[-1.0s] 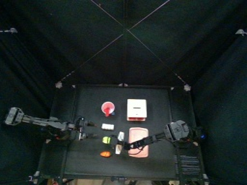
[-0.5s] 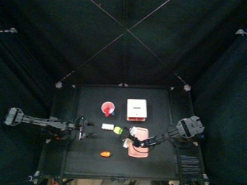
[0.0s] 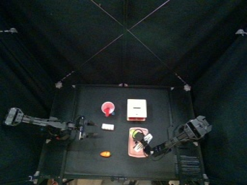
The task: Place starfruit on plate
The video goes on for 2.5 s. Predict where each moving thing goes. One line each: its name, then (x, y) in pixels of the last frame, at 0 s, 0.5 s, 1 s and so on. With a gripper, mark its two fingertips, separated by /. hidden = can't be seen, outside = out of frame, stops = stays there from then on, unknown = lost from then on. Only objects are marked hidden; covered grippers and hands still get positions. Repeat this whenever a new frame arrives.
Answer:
green starfruit: (135, 134) (138, 139) stops
right gripper: (133, 136)/(137, 132) (135, 141)/(140, 137) (135, 141)/(141, 137) (135, 142)/(141, 137) (134, 144)/(142, 136) (133, 145)/(143, 136)

